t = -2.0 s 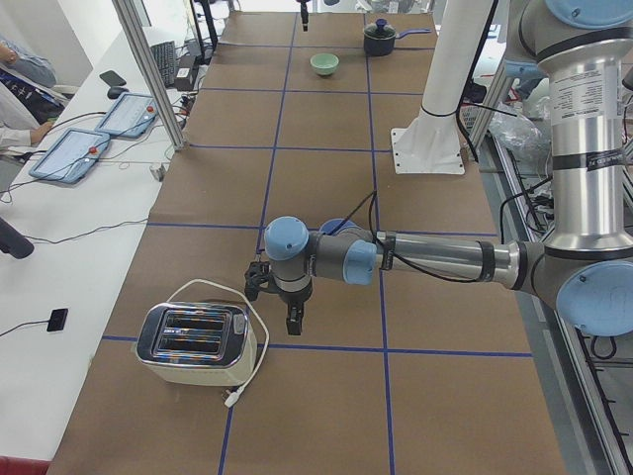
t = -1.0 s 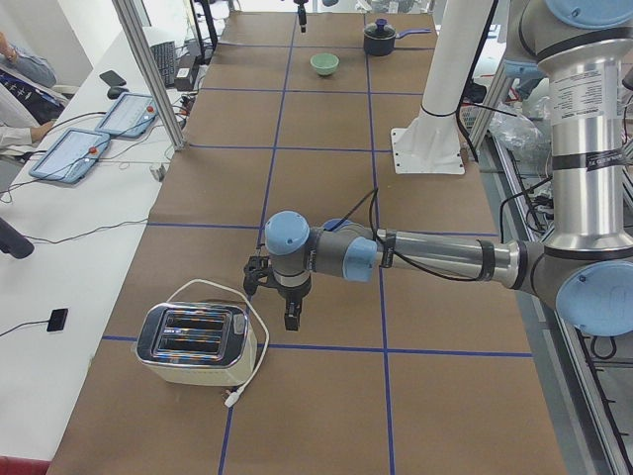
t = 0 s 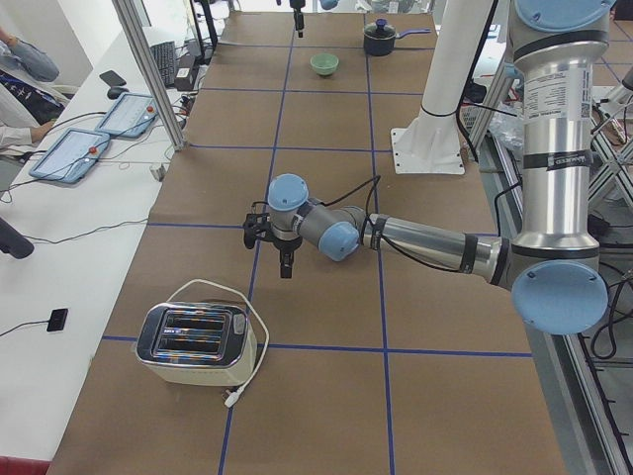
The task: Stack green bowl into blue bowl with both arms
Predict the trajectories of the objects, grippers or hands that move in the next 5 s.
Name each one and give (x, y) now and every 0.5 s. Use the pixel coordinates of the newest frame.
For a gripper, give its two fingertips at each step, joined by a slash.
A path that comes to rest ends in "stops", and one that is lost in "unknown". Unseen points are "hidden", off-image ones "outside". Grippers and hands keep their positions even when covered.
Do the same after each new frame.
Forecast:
blue bowl: hidden (339, 236) hidden hidden hidden (339, 236) (339, 236) (339, 236) (334, 223) (323, 196) (315, 178)
robot's left gripper: (288, 265)/(289, 237) (303, 251)/(303, 225) (321, 257)/(322, 231) (330, 256)/(331, 234) (333, 258)/(334, 239) (336, 258)/(336, 244) (336, 257)/(336, 248) (336, 253)/(336, 252) (334, 241)/(335, 240) (320, 206)/(320, 205) (308, 177)/(308, 176)

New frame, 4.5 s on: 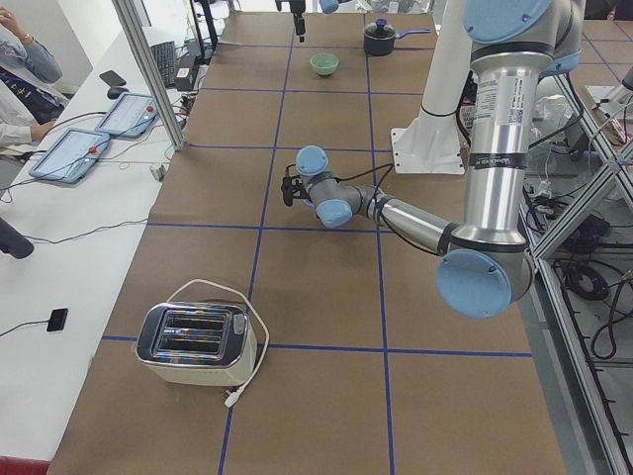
blue bowl: (322, 196) (315, 178) (307, 160) (300, 142) stops
robot's left gripper: (320, 206)/(319, 204) (308, 176)/(308, 175) (304, 161)/(304, 160) (304, 154)/(304, 153) (303, 150)/(303, 149) (303, 150)/(303, 149) (305, 151)/(305, 151) (306, 152)/(306, 151) (306, 152)/(306, 150) (307, 157)/(305, 144) (304, 154)/(303, 141)

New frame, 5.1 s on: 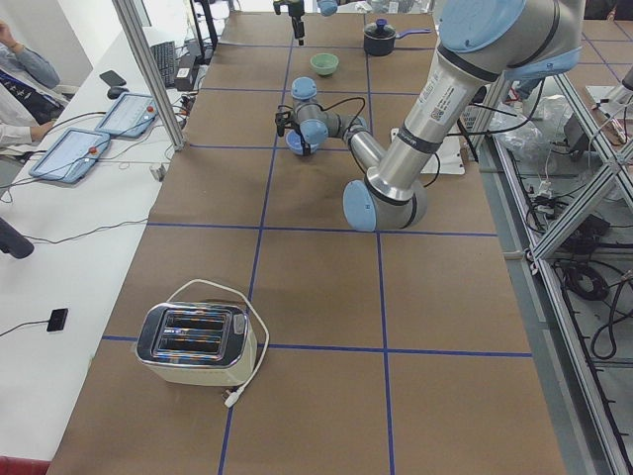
robot's left gripper: (304, 154)/(302, 140) (295, 150)/(294, 135) (285, 159)/(284, 143) (275, 181)/(275, 165) (272, 205)/(275, 187) (273, 209)/(276, 192) stops
robot's right gripper: (301, 43)/(296, 37) (302, 44)/(297, 38) (310, 45)/(304, 39) (316, 46)/(311, 42) (319, 47)/(315, 43) (320, 51)/(315, 47) (321, 54)/(317, 50) (322, 56)/(318, 53) stops

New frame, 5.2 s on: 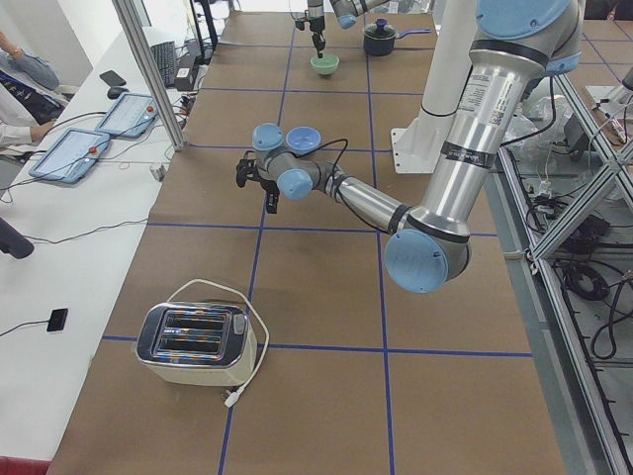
green bowl: (324, 64) (322, 64) (318, 64) (307, 66) (300, 72) (298, 81) (295, 90) (298, 102) (302, 115) (304, 122) (304, 127)
robot's right gripper: (320, 55)/(319, 55) (317, 56)/(317, 56) (310, 57)/(310, 57) (300, 58)/(300, 58) (295, 65)/(295, 65) (291, 72)/(291, 72) (292, 82)/(292, 82) (298, 99)/(298, 99) (299, 107)/(299, 107) (301, 112)/(301, 112) (302, 117)/(302, 117)

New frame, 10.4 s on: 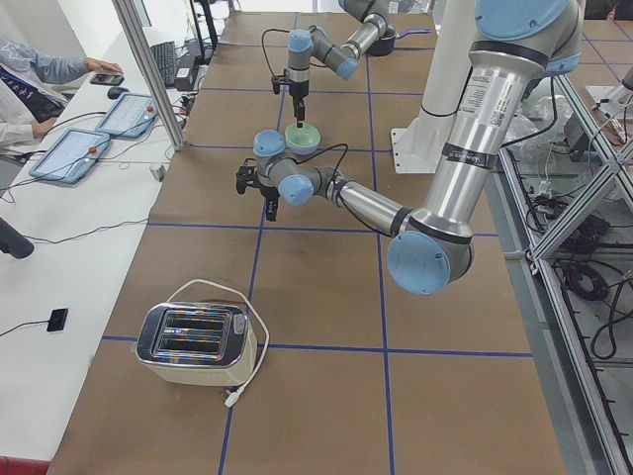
robot's left gripper: (272, 220)/(275, 203) (272, 220)/(275, 203) (272, 222)/(276, 205) (269, 239)/(275, 220) (265, 258)/(273, 234) (266, 284)/(275, 257) (275, 295)/(282, 266) (282, 310)/(288, 280) (286, 318)/(292, 287) stops
robot's right gripper: (299, 126)/(296, 117) (298, 112)/(294, 102) (297, 96)/(294, 87) (288, 73)/(286, 66) (286, 60)/(284, 53) (287, 47)/(289, 39) (293, 21)/(293, 11) (304, 13)/(306, 3) stops

